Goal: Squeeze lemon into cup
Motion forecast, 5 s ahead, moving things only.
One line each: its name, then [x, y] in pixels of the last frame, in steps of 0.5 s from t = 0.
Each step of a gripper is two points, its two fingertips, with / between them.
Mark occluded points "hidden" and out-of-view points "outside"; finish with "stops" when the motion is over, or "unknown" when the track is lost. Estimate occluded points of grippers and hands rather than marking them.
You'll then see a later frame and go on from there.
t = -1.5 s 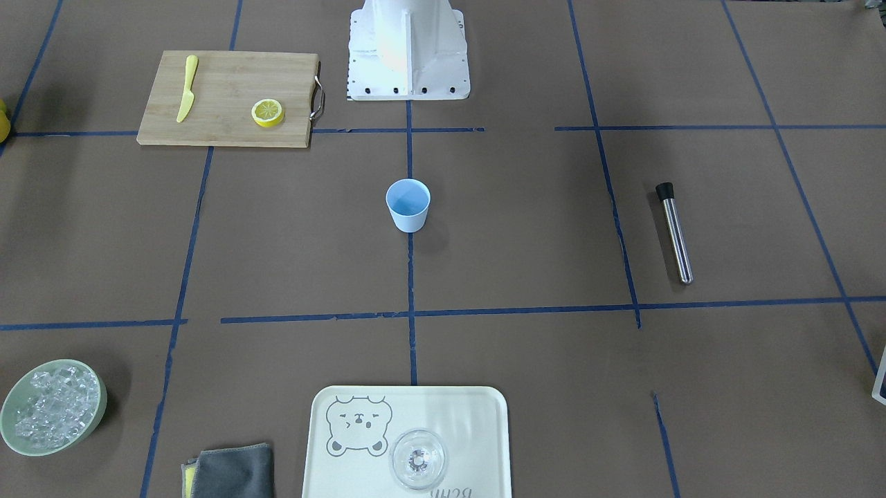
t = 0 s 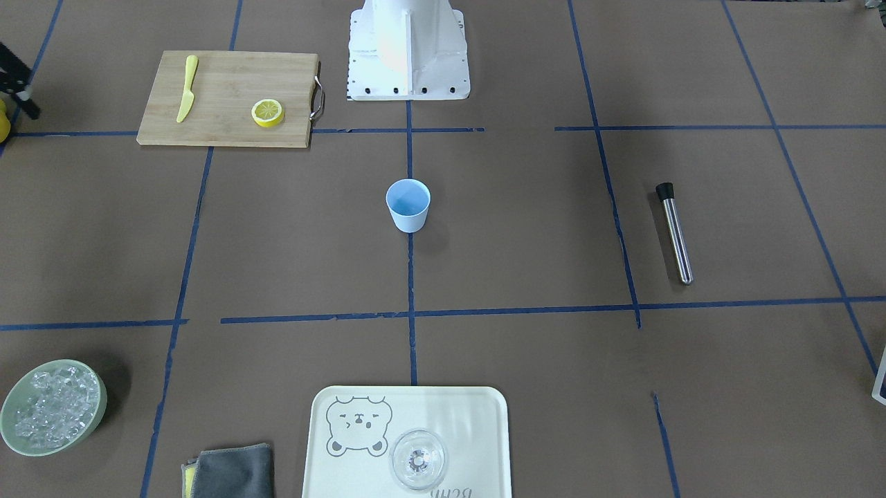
robot's right gripper: [45, 117]/outside [172, 106]/[117, 116] [243, 98]/[194, 103] [272, 105]/[227, 108] [283, 112]/[241, 115] [285, 111]/[245, 114] [286, 111]/[247, 114] [284, 112]/[250, 115] [281, 113]/[251, 115] [281, 113]/[253, 115] [283, 103]/[255, 105]

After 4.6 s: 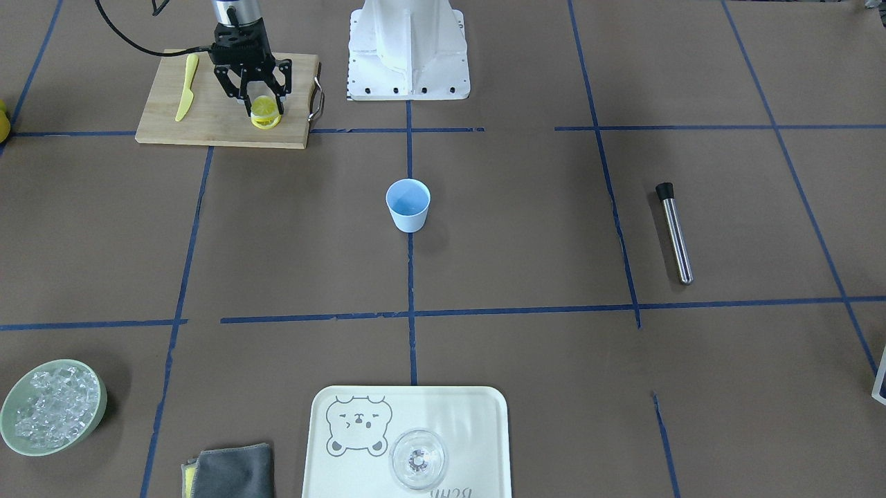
yellow lemon slices: [264, 109] [282, 95] [309, 96] [359, 130] [392, 164] [403, 179] [407, 186] [407, 193] [407, 199] stops
robot's right gripper: [281, 112]/[254, 114] [286, 97]/[257, 99] [327, 89]/[296, 90] [377, 131]/[344, 130] [415, 183]/[395, 182] [416, 187]/[399, 187] [419, 187]/[395, 186] [435, 178]/[382, 177] [405, 180]/[350, 185] [263, 223]/[199, 241] [66, 225]/outside

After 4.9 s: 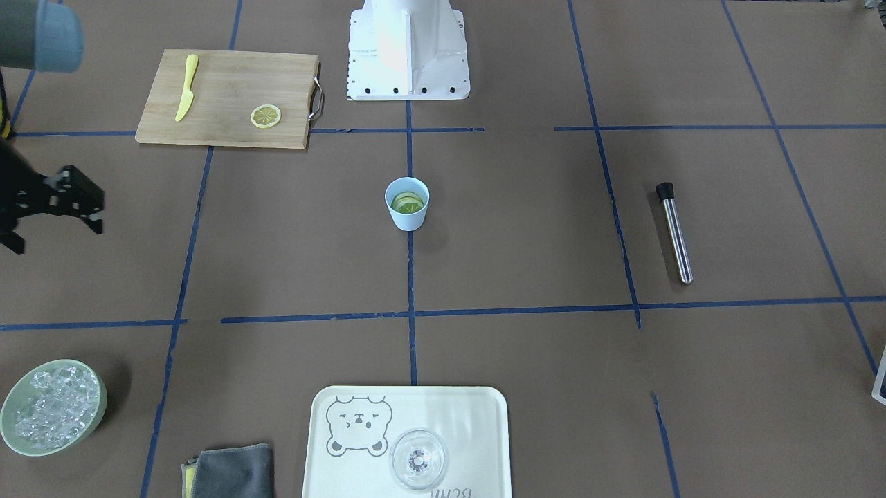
steel muddler with black tip: [674, 232] [674, 232] [674, 232] [674, 232] [674, 232] [674, 232] [676, 232] [680, 232] [662, 230] [645, 227] [589, 209]
robot's left gripper: outside [878, 210]/[818, 182] [789, 238]/[737, 224] [745, 263]/[708, 259] [725, 267]/[692, 263] [712, 264]/[682, 260] [701, 262]/[671, 258] [694, 261]/[665, 257] [681, 260]/[667, 258] [647, 254]/[632, 248] [568, 213]/[552, 199]
robot's right gripper: [102, 231]/[31, 250] outside outside outside outside outside outside outside outside outside outside

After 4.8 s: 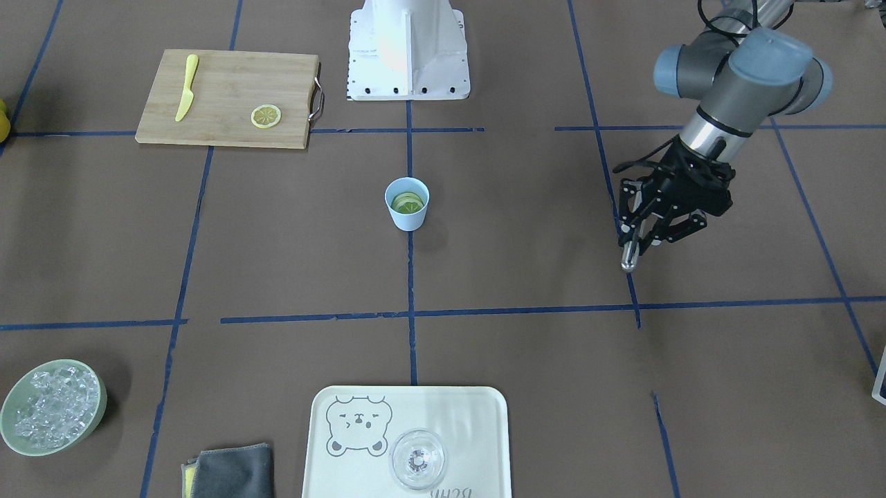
steel muddler with black tip: [635, 225] [535, 190] [438, 156] [418, 158] [410, 164] [403, 171] [396, 179] [410, 198] [428, 220] [473, 235] [579, 234]
robot's left gripper: [604, 236]/[589, 225] [510, 192]/[496, 175] [431, 155]/[420, 137] [413, 166]/[401, 151] [398, 178]/[386, 164] [396, 193]/[386, 181] [389, 183]/[379, 171] [386, 158]/[374, 144] [395, 188]/[380, 175] [474, 262]/[458, 250] [617, 263]/[598, 256]

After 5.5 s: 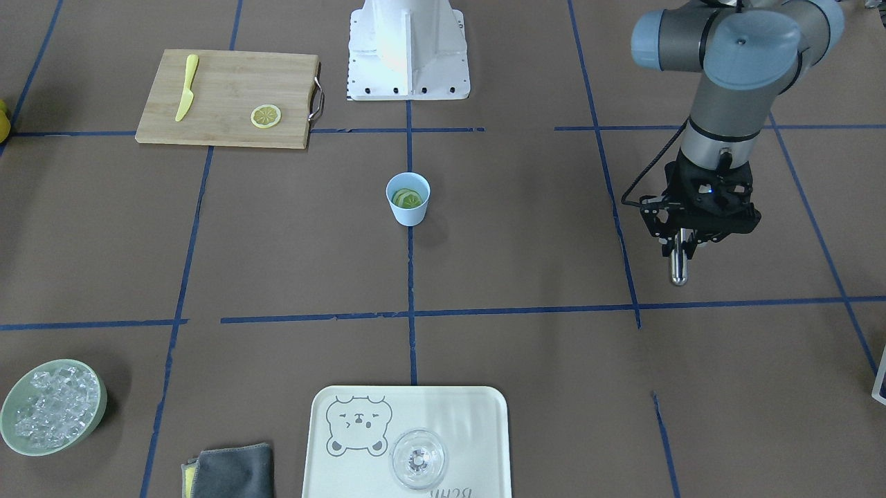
steel muddler with black tip: [678, 234] [696, 233] [690, 236] [682, 240] [674, 239] [665, 236] stops
robot's left gripper: [686, 255]/[667, 253] [712, 258]/[694, 259] [713, 273]/[697, 275] [690, 267]/[676, 269] [675, 262]/[661, 263] [686, 258]/[646, 260] [740, 258]/[685, 251] outside/[872, 231] outside outside outside

